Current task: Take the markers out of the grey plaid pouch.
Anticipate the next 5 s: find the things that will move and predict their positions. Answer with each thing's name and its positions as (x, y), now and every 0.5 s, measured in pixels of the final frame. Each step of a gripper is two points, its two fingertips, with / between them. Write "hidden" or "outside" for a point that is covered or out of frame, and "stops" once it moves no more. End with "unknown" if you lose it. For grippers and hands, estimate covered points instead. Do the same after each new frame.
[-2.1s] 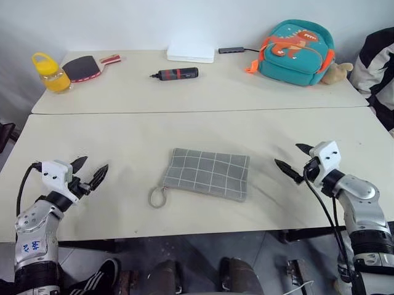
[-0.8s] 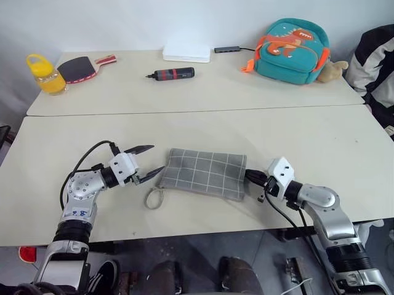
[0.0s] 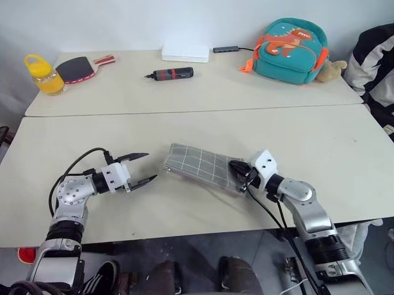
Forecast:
grey plaid pouch: (206, 169) (205, 171) (204, 171) (198, 161) (193, 151) (195, 153) (198, 154) (199, 154) (202, 155) (208, 155) (214, 156)
left gripper: (149, 154)/(158, 175) (167, 154)/(166, 177) (176, 160)/(171, 171) (170, 155)/(168, 160) (164, 152)/(162, 155) (165, 154)/(165, 161) (166, 154)/(170, 174) (166, 156)/(168, 172) (170, 160)/(170, 167) (176, 160)/(175, 166) (183, 160)/(181, 164)
right gripper: (229, 162)/(230, 165) (228, 163)/(229, 166) (228, 165)/(229, 168) (221, 157)/(218, 170) (213, 150)/(208, 170) (214, 154)/(212, 166) (214, 157)/(216, 162) (214, 156)/(216, 161) (210, 159)/(209, 166) (203, 166)/(198, 174) (196, 173)/(187, 183)

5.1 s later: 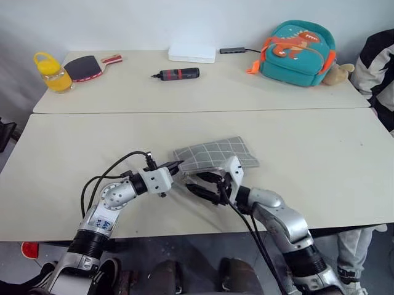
grey plaid pouch: (215, 156) (211, 155) (204, 154) (198, 152) (203, 152) (209, 154) (215, 155) (221, 153) (227, 157) (233, 161) (233, 161)
left gripper: (184, 160)/(182, 164) (178, 159)/(177, 163) (170, 158)/(169, 162) (164, 157)/(164, 160) (170, 157)/(169, 160) (178, 158)/(177, 161) (184, 157)/(184, 161) (186, 155)/(188, 160) (192, 162)/(194, 166) (198, 168)/(199, 171) (199, 167)/(200, 171)
right gripper: (195, 174)/(185, 184) (211, 171)/(202, 182) (234, 169)/(228, 180) (262, 155)/(255, 167) (237, 159)/(234, 166) (216, 160)/(216, 164) (207, 156)/(207, 160) (203, 151)/(204, 155) (209, 154)/(210, 158) (215, 157)/(215, 162) (214, 159)/(214, 163)

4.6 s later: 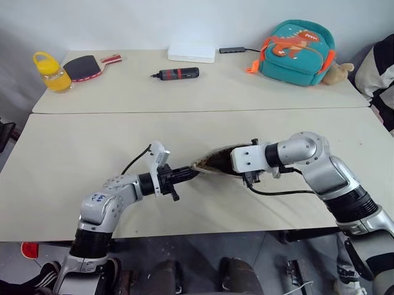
grey plaid pouch: (233, 161) (233, 160) (233, 161) (234, 162) (232, 161) (232, 161) (235, 160) (238, 159) stops
left gripper: (198, 168)/(199, 171) (199, 167)/(200, 171) (199, 167)/(201, 171) (199, 167)/(201, 171) (196, 162)/(197, 166) (194, 159)/(196, 163) (197, 159)/(198, 163) (199, 160)/(200, 164) stops
right gripper: (214, 159)/(214, 163) (214, 159)/(214, 163) (213, 159)/(213, 164) (211, 160)/(211, 165) (215, 157)/(215, 162) (216, 156)/(216, 161) (218, 155)/(218, 162) (222, 152)/(221, 164) (226, 150)/(225, 165) (226, 152)/(225, 165) (227, 153)/(226, 164)

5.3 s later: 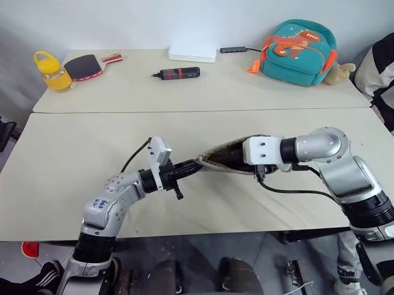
grey plaid pouch: (239, 156) (243, 162) (244, 162) (243, 159) (243, 156) (234, 150) (212, 142) (211, 143) (215, 146) (218, 151) (223, 156)
black marker with red cap: hidden hidden hidden (236, 163) (231, 156) (243, 150) (278, 117) (270, 154) (271, 156) (272, 161) (274, 165)
left gripper: (202, 160)/(203, 165) (209, 168)/(210, 172) (211, 168)/(212, 173) (208, 164)/(209, 169) (204, 159)/(206, 163) (195, 154)/(197, 158) (176, 150)/(178, 153) (175, 152)/(177, 155) (181, 155)/(182, 158) (187, 159)/(188, 162) (195, 163)/(196, 166)
right gripper: (228, 152)/(227, 163) (229, 161)/(230, 168) (229, 157)/(231, 174) (229, 155)/(230, 169) (227, 153)/(227, 159) (239, 146)/(238, 153) (281, 117)/(280, 124) (275, 152)/(273, 161) (258, 147)/(253, 161) (232, 149)/(230, 157) (217, 152)/(217, 157)

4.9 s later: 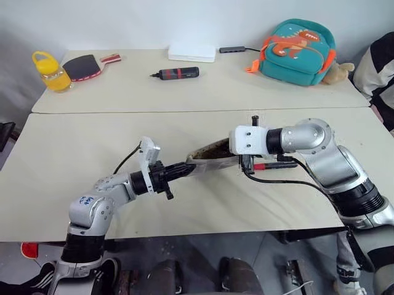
grey plaid pouch: (223, 156) (222, 156) (217, 154) (218, 155) (220, 155) (221, 155) (222, 151) (224, 147) (222, 145) (223, 148) (221, 153)
left gripper: (195, 163)/(196, 166) (196, 163)/(197, 166) (191, 162)/(193, 165) (192, 163)/(193, 166) (193, 164)/(194, 166) (193, 162)/(194, 164) (192, 155)/(193, 158) (191, 149)/(192, 151) (188, 146)/(190, 149) (188, 150)/(189, 154) (187, 154)/(189, 158)
right gripper: (217, 151)/(217, 155) (214, 157)/(215, 163) (209, 154)/(211, 162) (208, 153)/(211, 164) (207, 152)/(211, 165) (210, 152)/(213, 162) (217, 148)/(218, 156) (223, 144)/(222, 150) (223, 141)/(221, 148) (220, 141)/(216, 150) (221, 144)/(216, 154)

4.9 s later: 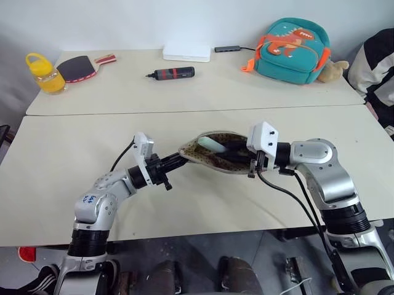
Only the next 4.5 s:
grey plaid pouch: (222, 152) (221, 154) (220, 155) (219, 156) (219, 158) (219, 156) (219, 155) (175, 126) (167, 129) (168, 137)
green highlighter: (217, 147) (222, 147) (222, 149) (220, 155) (219, 161) (217, 161) (222, 154) (231, 127) (245, 140) (244, 148)
left gripper: (187, 154)/(189, 158) (186, 156)/(187, 160) (185, 157)/(187, 162) (186, 159)/(187, 163) (186, 160)/(188, 164) (187, 160)/(189, 164) (187, 160)/(189, 164) (138, 127)/(141, 130) (134, 136)/(140, 146) (123, 146)/(143, 162)
right gripper: (220, 144)/(215, 154) (223, 143)/(218, 154) (222, 144)/(219, 156) (219, 150)/(217, 162) (217, 155)/(215, 167) (216, 155)/(212, 166) (222, 149)/(217, 161) (232, 121)/(227, 132) (239, 134)/(237, 146) (249, 137)/(238, 160)

